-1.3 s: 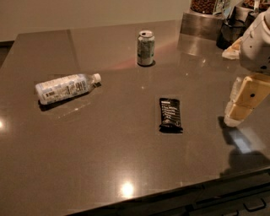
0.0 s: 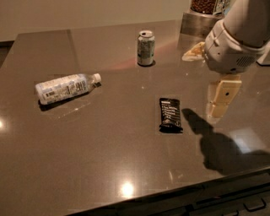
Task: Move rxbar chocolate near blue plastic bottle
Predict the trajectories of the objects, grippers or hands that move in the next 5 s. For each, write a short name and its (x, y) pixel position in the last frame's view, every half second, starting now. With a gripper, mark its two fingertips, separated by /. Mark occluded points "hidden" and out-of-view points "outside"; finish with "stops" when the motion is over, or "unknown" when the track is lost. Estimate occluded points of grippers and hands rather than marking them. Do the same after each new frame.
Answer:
black chocolate RXBAR: (170, 114) (170, 114) (170, 114) (170, 114) (170, 114) (170, 114) (167, 112) (167, 110) (158, 105) (141, 99) (126, 96)
robot gripper: (183, 58)/(211, 121) (164, 69)/(205, 123) (146, 80)/(199, 124) (143, 89)/(196, 128) (142, 95)/(194, 132) (144, 101)/(190, 132) (151, 111)/(176, 128) (152, 112)/(172, 125) (143, 107)/(160, 119) (125, 97)/(140, 111) (109, 93)/(123, 107)

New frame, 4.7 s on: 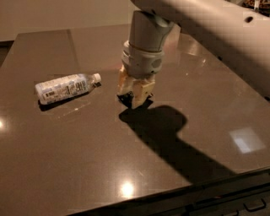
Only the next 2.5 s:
black chocolate RXBAR: (135, 97) (121, 96) (107, 95) (93, 95) (85, 95) (86, 102)
robot gripper: (119, 94)/(133, 108) (104, 92)/(118, 106) (90, 92)/(104, 105) (76, 91)/(89, 105) (68, 92)/(82, 105) (68, 91)/(88, 109)

